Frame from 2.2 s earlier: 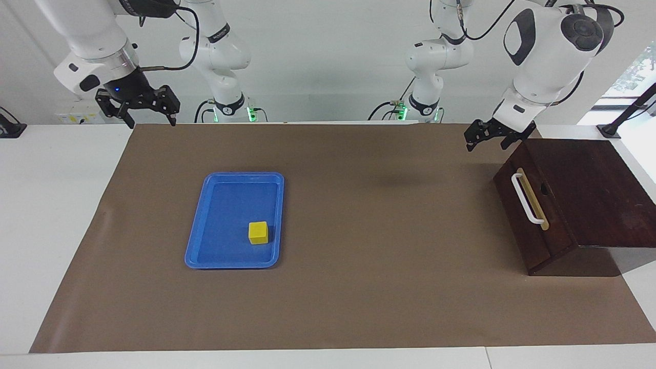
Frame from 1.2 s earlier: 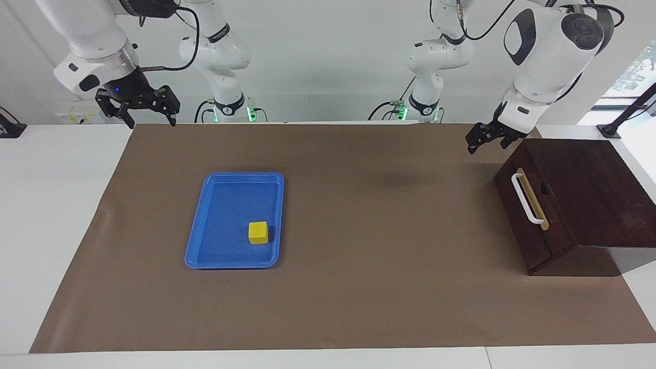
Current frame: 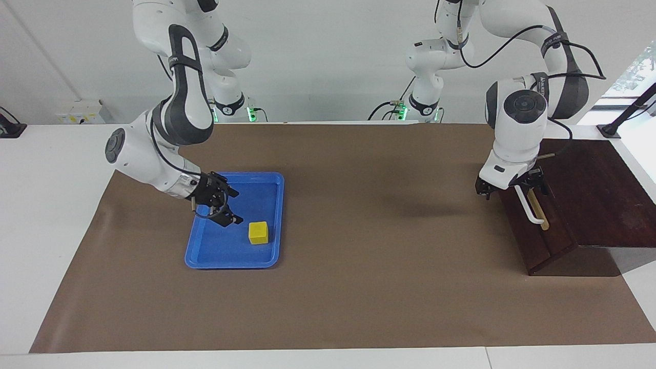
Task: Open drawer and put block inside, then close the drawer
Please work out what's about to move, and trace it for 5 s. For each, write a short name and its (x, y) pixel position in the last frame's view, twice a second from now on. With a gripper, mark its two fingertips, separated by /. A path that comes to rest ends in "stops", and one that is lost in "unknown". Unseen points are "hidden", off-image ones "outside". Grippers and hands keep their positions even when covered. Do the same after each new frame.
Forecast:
yellow block: (258, 233) (258, 233) (258, 233) (258, 233) (258, 233) (258, 233) (257, 232) (254, 229) (255, 215) (263, 187) (279, 180)
wooden drawer with white handle: (563, 201) (563, 201) (563, 201) (561, 201) (556, 201) (536, 201) (526, 201) (522, 201) stops
robot's left gripper: (489, 196)/(524, 191) (501, 205)/(535, 200) (501, 209)/(535, 205) (496, 213)/(530, 209) (489, 214)/(523, 211) (465, 214)/(498, 214) (458, 212)/(491, 213) (453, 211)/(485, 213) (453, 210)/(485, 211) (459, 196)/(494, 194) (462, 194)/(483, 176)
robot's right gripper: (236, 196)/(240, 220) (244, 212)/(243, 239) (249, 217)/(249, 244) (255, 220)/(255, 247) (256, 219)/(257, 246) (256, 219)/(257, 245) (257, 222)/(259, 243) (257, 227)/(258, 243) (251, 212)/(254, 228) (258, 176)/(262, 192) (276, 170)/(280, 187)

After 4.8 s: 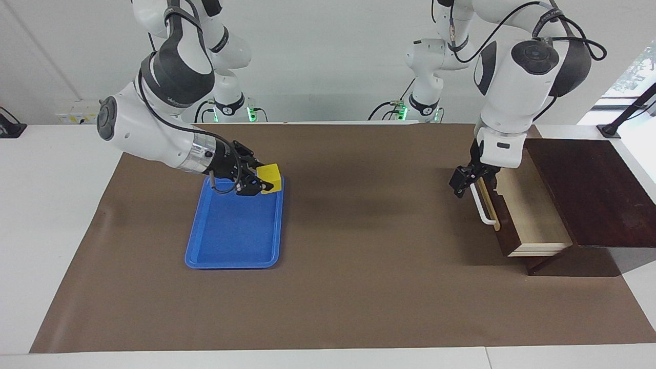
yellow block: (269, 178) (296, 181) (345, 177) (364, 175) (365, 177) (366, 176) (365, 176) (365, 176) (365, 176) (364, 175) (370, 178)
robot's left gripper: (459, 195)/(487, 181) (455, 196)/(461, 171) (421, 196)/(417, 168) (398, 196)/(392, 168) (392, 198)/(385, 169) (381, 193)/(375, 165) (378, 190)/(373, 167) (377, 187)/(373, 171) (376, 187)/(373, 171) (375, 187)/(371, 170) (381, 189)/(377, 173)
robot's right gripper: (266, 171)/(271, 187) (296, 173)/(297, 190) (350, 167)/(352, 184) (361, 167)/(364, 183) (364, 169)/(366, 185) (364, 168)/(366, 184) (364, 168)/(366, 184) (364, 168)/(366, 184) (364, 167)/(366, 185) (361, 160)/(363, 189) (288, 179)/(285, 210)

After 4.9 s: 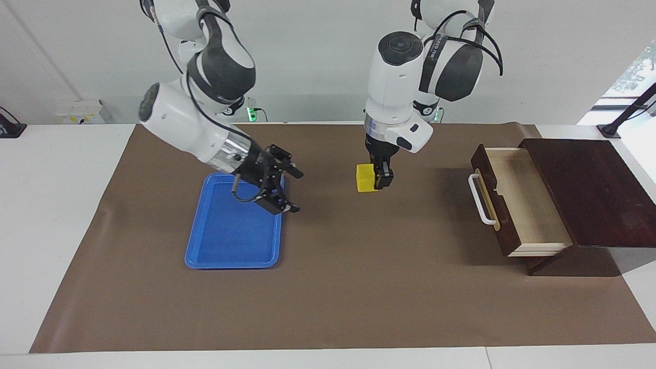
yellow block: (367, 177) (396, 182) (491, 182) (530, 189) (525, 195) (518, 197) (516, 199) (516, 199) (516, 199) (516, 199) (523, 198)
robot's left gripper: (379, 188)/(375, 172) (408, 194)/(405, 177) (512, 195)/(505, 178) (553, 198)/(544, 181) (538, 204)/(530, 188) (528, 206)/(521, 190) (525, 208)/(518, 193) (536, 207)/(522, 181) (493, 200)/(484, 173) (484, 209)/(475, 183) (503, 210)/(494, 184)
robot's right gripper: (298, 178)/(295, 209) (236, 170)/(246, 194) (187, 157)/(214, 168) (147, 141)/(184, 142) (152, 123)/(189, 124) (139, 131)/(176, 131) (134, 127)/(171, 127) stops

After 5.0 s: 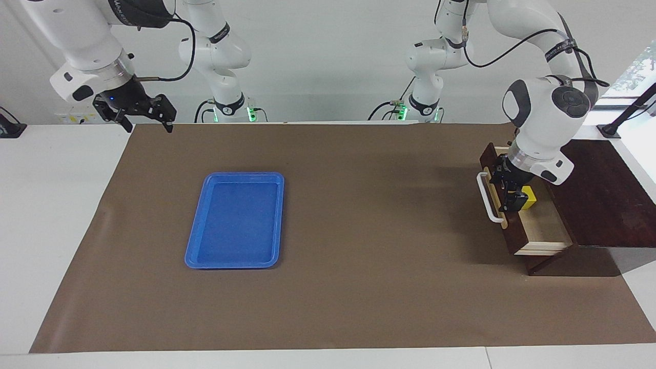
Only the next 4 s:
wooden drawer with white handle: (527, 200) (550, 201) (563, 201) stops
robot's left gripper: (503, 210)/(494, 184) (532, 209)/(520, 183) (546, 206)/(534, 181) (546, 206)/(534, 181) (530, 198)/(527, 172) (510, 175)/(533, 159) (489, 170)/(518, 161) (485, 160)/(516, 155) (482, 154)/(513, 150)

